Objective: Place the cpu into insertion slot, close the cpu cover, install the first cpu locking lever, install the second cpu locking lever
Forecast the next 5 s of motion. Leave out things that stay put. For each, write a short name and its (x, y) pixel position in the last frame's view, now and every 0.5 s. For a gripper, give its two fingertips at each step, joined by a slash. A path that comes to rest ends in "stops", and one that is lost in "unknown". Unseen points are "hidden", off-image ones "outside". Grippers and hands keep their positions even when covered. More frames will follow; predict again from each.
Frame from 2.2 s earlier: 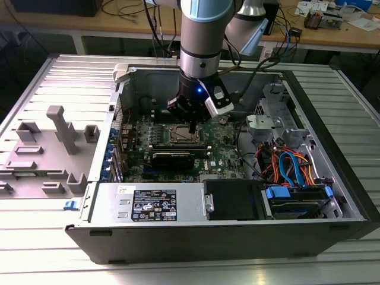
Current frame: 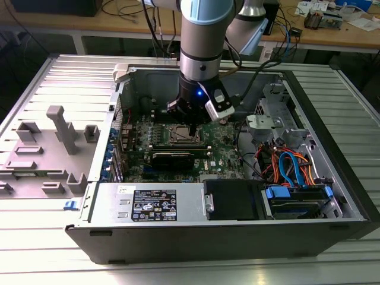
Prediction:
gripper: (192, 133)/(192, 133) (191, 133)/(191, 133) (191, 134)/(191, 134) (191, 134)/(191, 134) (191, 134)/(191, 134) (192, 135)/(191, 135) (191, 136)/(191, 136) (188, 137)/(188, 137) (186, 138)/(185, 138) stops

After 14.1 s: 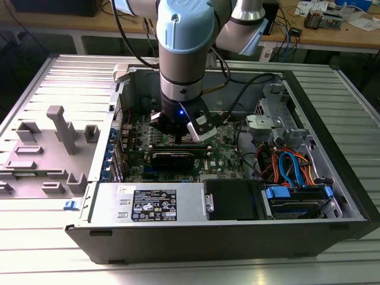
gripper: (179, 140)/(179, 140) (179, 140)/(178, 140) (178, 139)/(177, 139) (177, 140)/(177, 140) (176, 140)/(176, 140) (176, 141)/(175, 141) (174, 142)/(173, 142) (171, 142)/(171, 142) stops

